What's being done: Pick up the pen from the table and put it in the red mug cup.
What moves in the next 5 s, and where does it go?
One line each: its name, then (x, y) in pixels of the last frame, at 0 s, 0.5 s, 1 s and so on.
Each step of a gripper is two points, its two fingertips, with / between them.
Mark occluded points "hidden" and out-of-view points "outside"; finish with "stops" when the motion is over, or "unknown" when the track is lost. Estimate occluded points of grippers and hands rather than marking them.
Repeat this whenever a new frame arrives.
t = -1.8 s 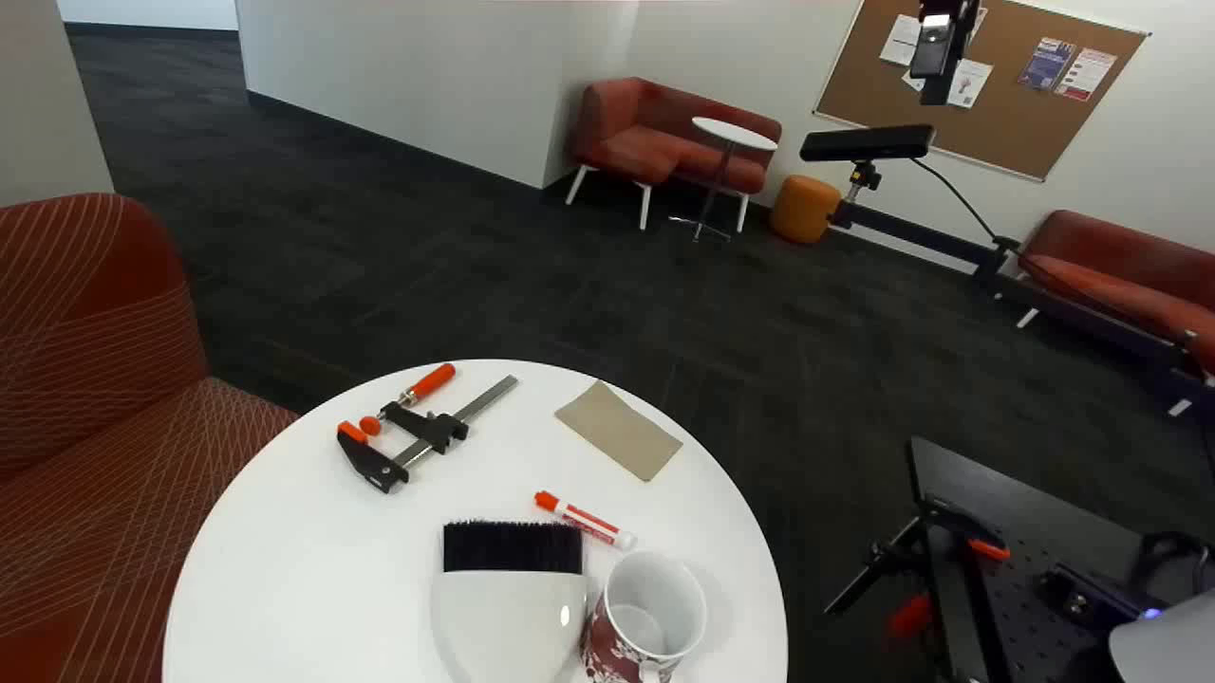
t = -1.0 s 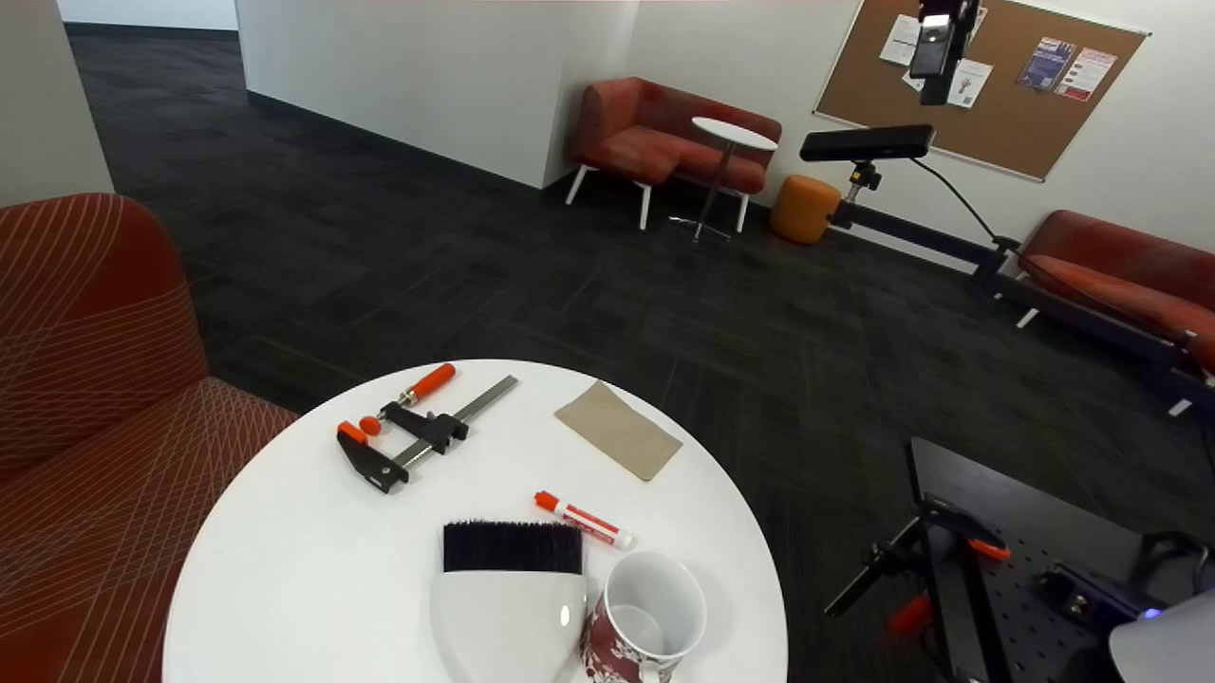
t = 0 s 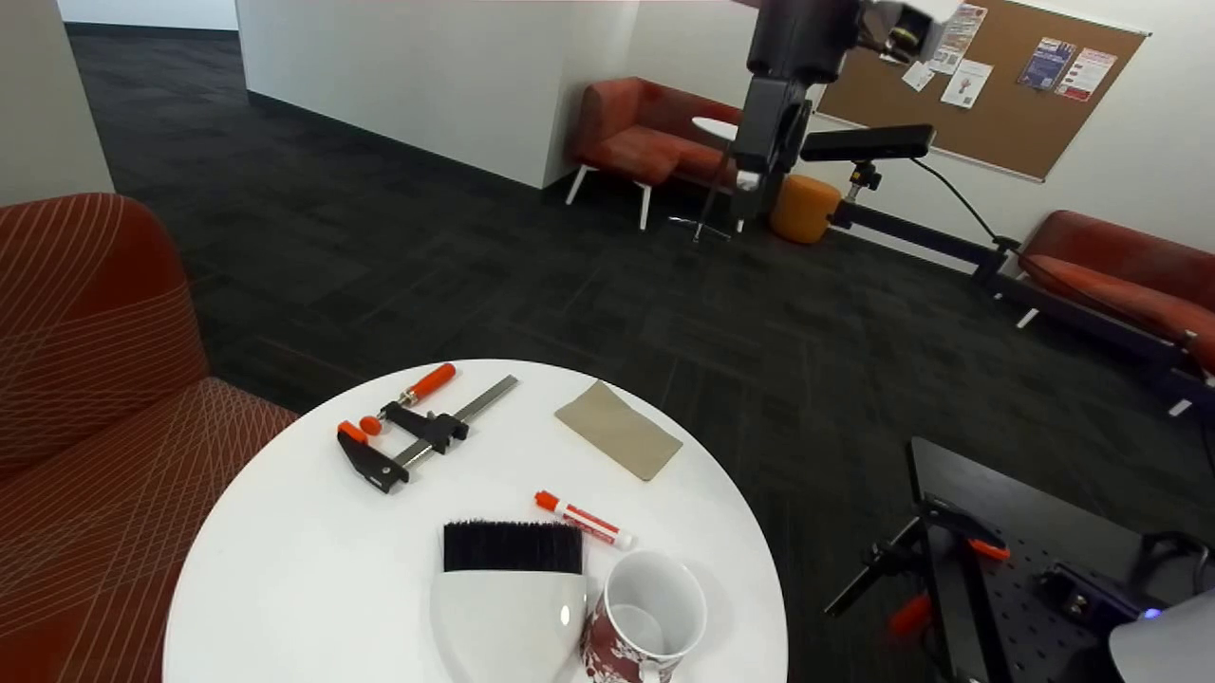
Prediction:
gripper: (760, 210)/(741, 217) (736, 260)/(716, 278) (734, 271)/(713, 290) (681, 342)/(660, 374) (632, 403)/(609, 444) (613, 431)/(587, 476) (606, 457)/(577, 505) (592, 457)/(559, 504) (587, 462)/(552, 507) (573, 478)/(552, 505) (560, 485)/(552, 495)

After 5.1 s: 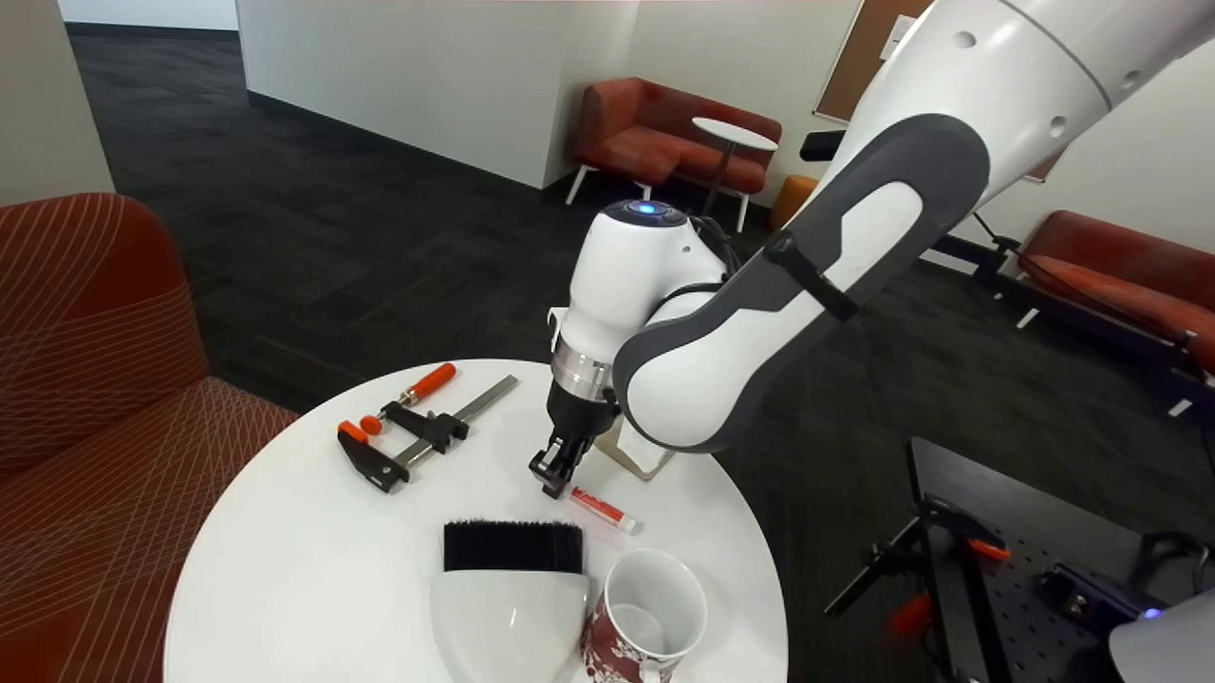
red and white marker pen: (594, 505) (618, 445) (661, 368) (659, 373) (640, 378) (616, 392) (626, 416) (664, 451) (691, 470) (713, 492) (735, 514)
gripper: (559, 481)/(552, 490) (579, 425)/(571, 434) (613, 353)/(606, 361) (614, 355)/(608, 363) (591, 362)/(586, 371) (562, 381)/(563, 389) (576, 409)/(586, 418) (626, 455)/(647, 461) (666, 477)/(692, 481) (684, 495)/(712, 497) (738, 511)/(766, 510)

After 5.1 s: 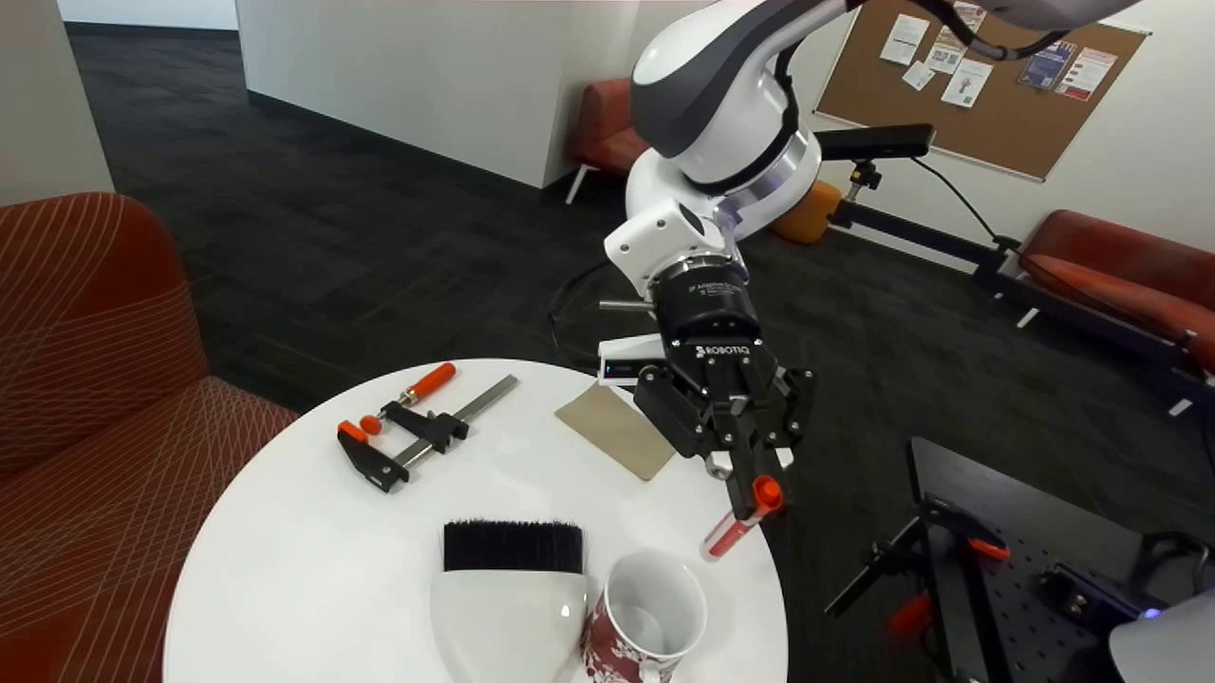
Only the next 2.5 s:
red and white marker pen: (740, 520) (716, 549) (691, 578) (673, 603) (658, 625) (643, 647)
gripper: (745, 517)/(773, 516) (722, 557)/(748, 555) (695, 579)/(720, 577) (661, 611)/(687, 610) (612, 591)/(699, 590) (625, 509)/(742, 517)

